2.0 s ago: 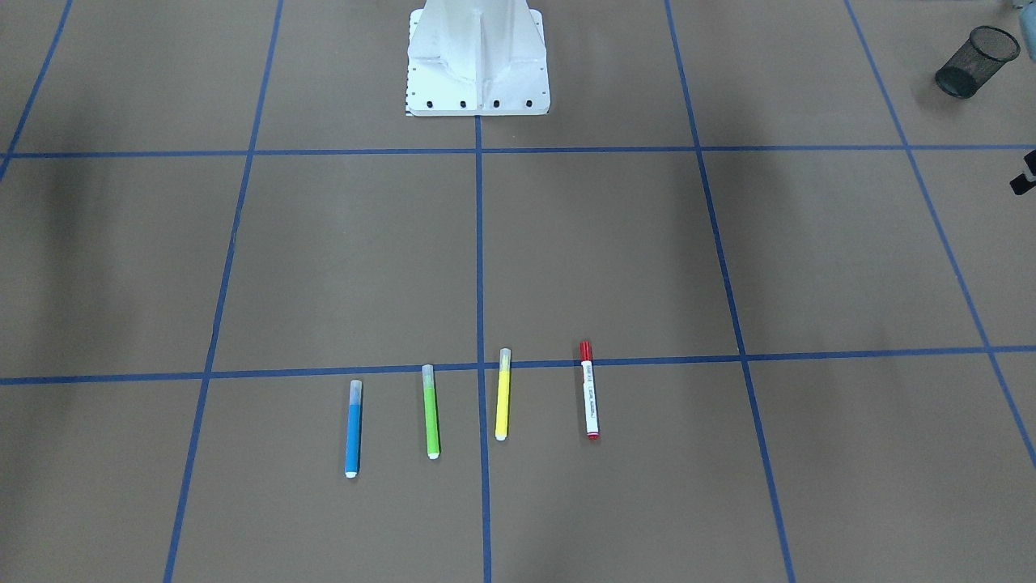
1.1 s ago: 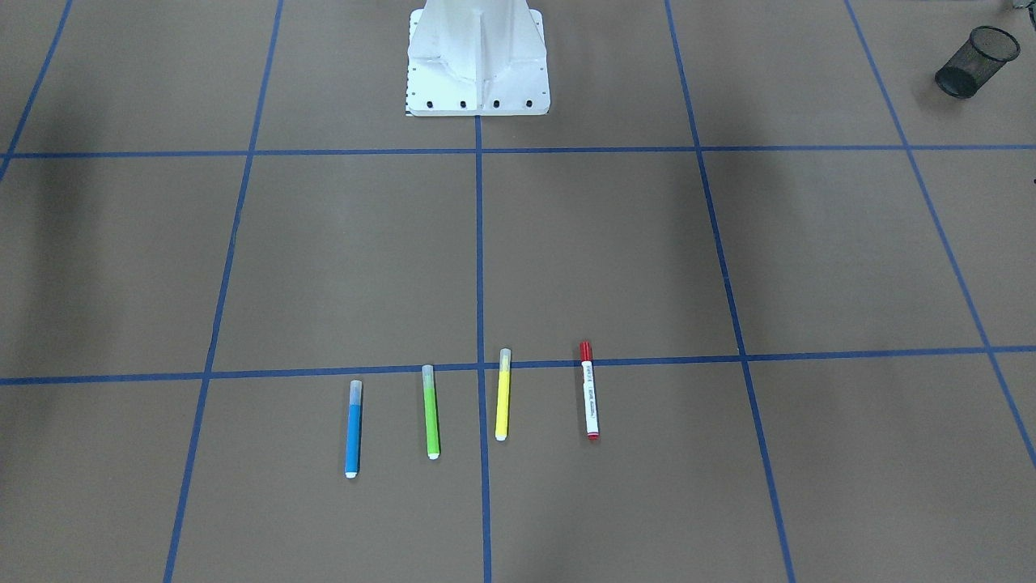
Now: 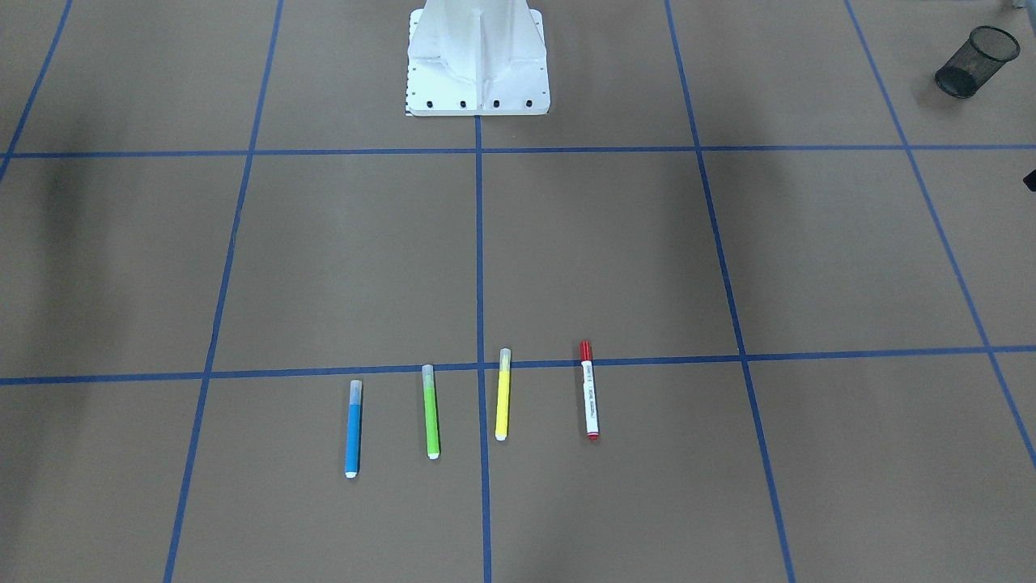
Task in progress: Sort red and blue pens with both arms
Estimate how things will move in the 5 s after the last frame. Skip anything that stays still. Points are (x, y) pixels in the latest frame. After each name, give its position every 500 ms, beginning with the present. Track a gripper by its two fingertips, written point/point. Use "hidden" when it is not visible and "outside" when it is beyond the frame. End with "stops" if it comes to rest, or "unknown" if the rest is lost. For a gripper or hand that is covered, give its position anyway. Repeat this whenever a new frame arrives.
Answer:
robot's left gripper: outside/(1018, 184) outside/(1009, 187) outside/(987, 191) (957, 234)/(901, 231) (813, 283)/(750, 281) (676, 338)/(614, 334) (617, 385)/(556, 383) (616, 408)/(561, 407) (610, 412)/(562, 410) (600, 412)/(571, 411) (592, 412)/(581, 412)

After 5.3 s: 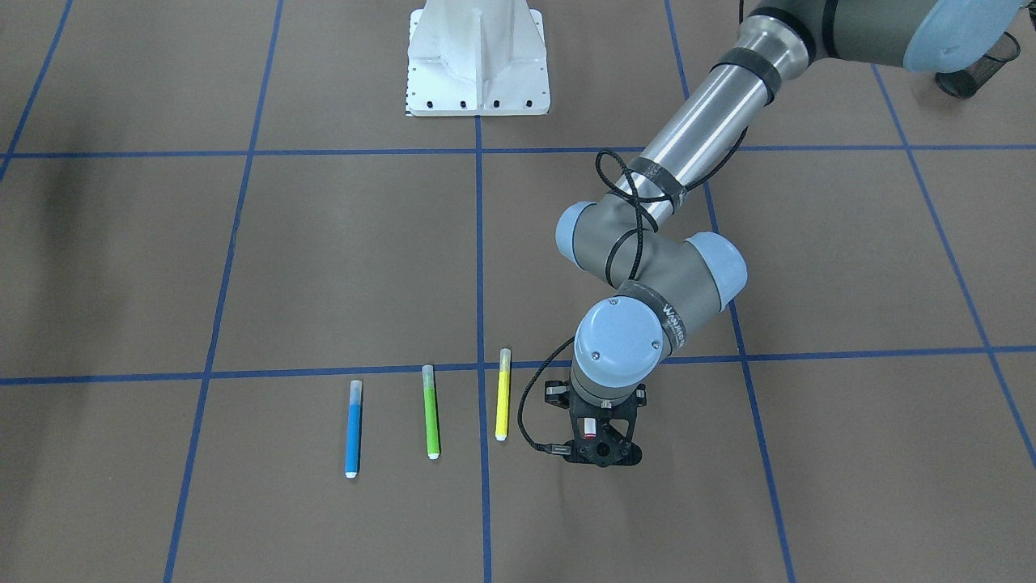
red and white marker: (589, 390) (649, 342) (709, 295) (806, 247) (931, 200) (983, 172) (1028, 144) (1028, 104) (1028, 63) (1024, 53) (1019, 46)
robot's left gripper: (589, 413)/(578, 413) (588, 394)/(577, 394) (671, 323)/(660, 323) (816, 248)/(806, 249) (928, 211)/(919, 212) (1020, 195)/(1012, 195) outside outside outside outside/(1034, 52) (1028, 45)/(1021, 46)

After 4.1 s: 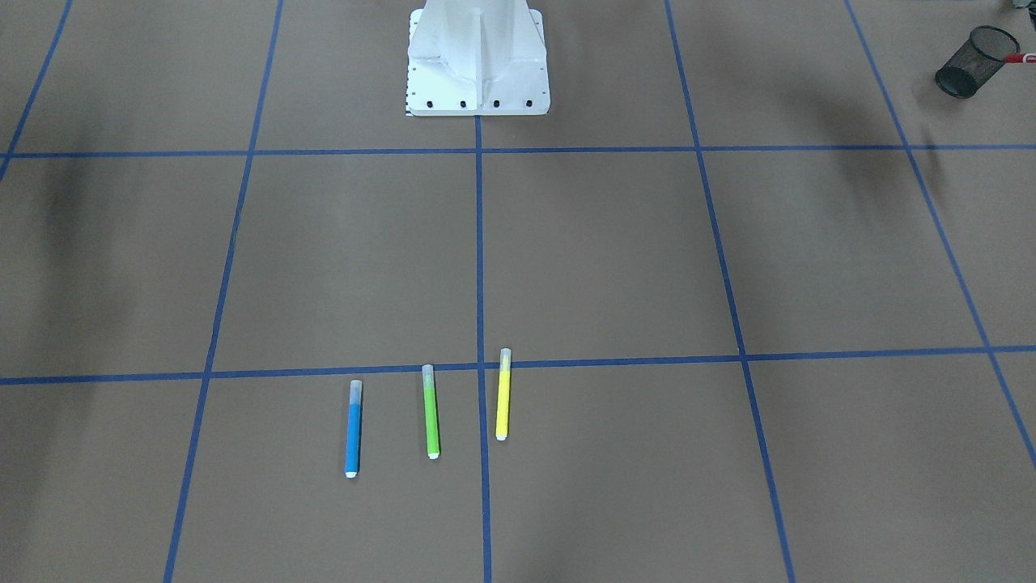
red and white marker: (1028, 58) (1023, 52) (1018, 45) (1013, 42) (1006, 47) (998, 53) stops
robot's left gripper: outside outside/(1031, 51) (1028, 45)/(1021, 46) (1022, 43)/(1015, 45) (1025, 42)/(1008, 46) outside outside outside outside outside outside
robot's right gripper: outside outside outside outside outside outside (4, 263)/outside (127, 298)/(60, 299) (283, 330)/(217, 337) (342, 391)/(280, 392) (362, 418)/(306, 415)

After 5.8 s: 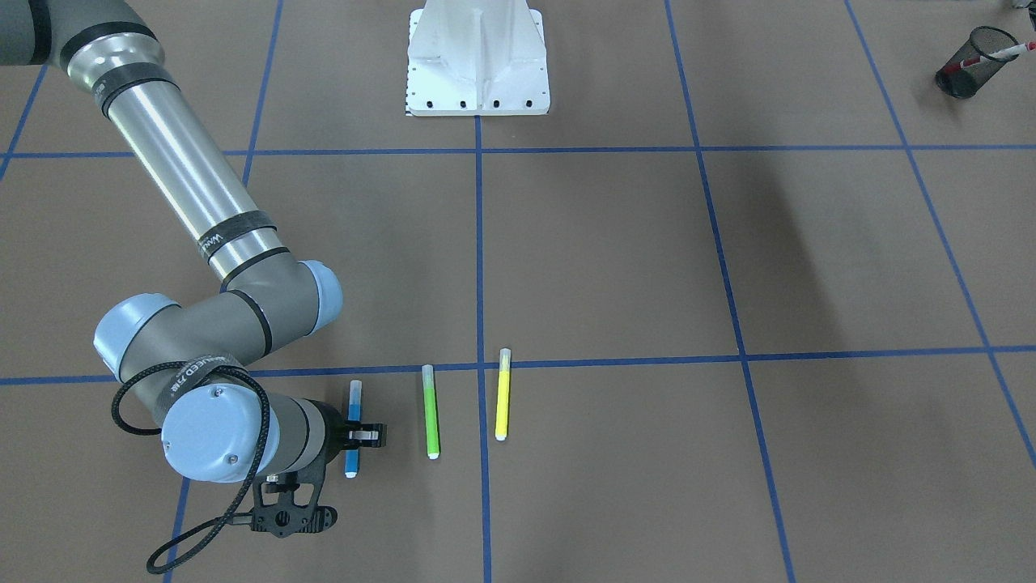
blue pen: (353, 428) (353, 428) (353, 428) (354, 429) (342, 436) (278, 428) (159, 385) (40, 342) hidden hidden hidden
robot's left gripper: outside outside outside outside outside outside/(1007, 304) (1009, 316)/(969, 313) (1004, 318)/(964, 315) (998, 321)/(959, 319) (976, 326)/(937, 324) (971, 327)/(932, 325)
robot's right gripper: (375, 435)/(331, 434) (380, 427)/(340, 427) (375, 424)/(345, 425) (369, 424)/(347, 424) (358, 431)/(347, 431) (309, 435)/(297, 435) (186, 405)/(174, 405) (60, 346)/(49, 346) outside outside outside

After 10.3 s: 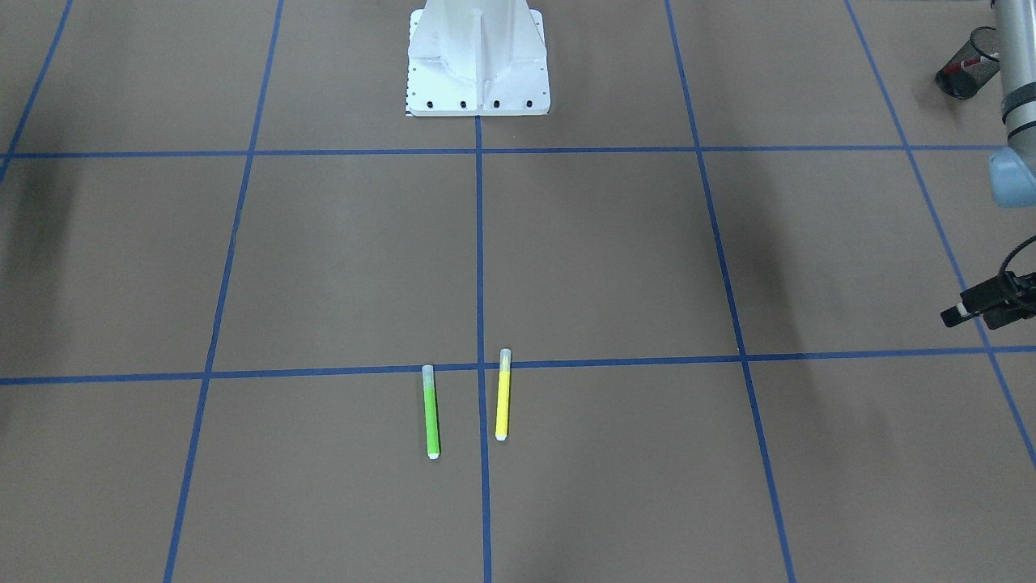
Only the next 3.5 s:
robot's left gripper: (979, 322)/(938, 319) (997, 329)/(949, 327) (1024, 325)/(969, 322) outside/(998, 312) outside/(1005, 310) stops

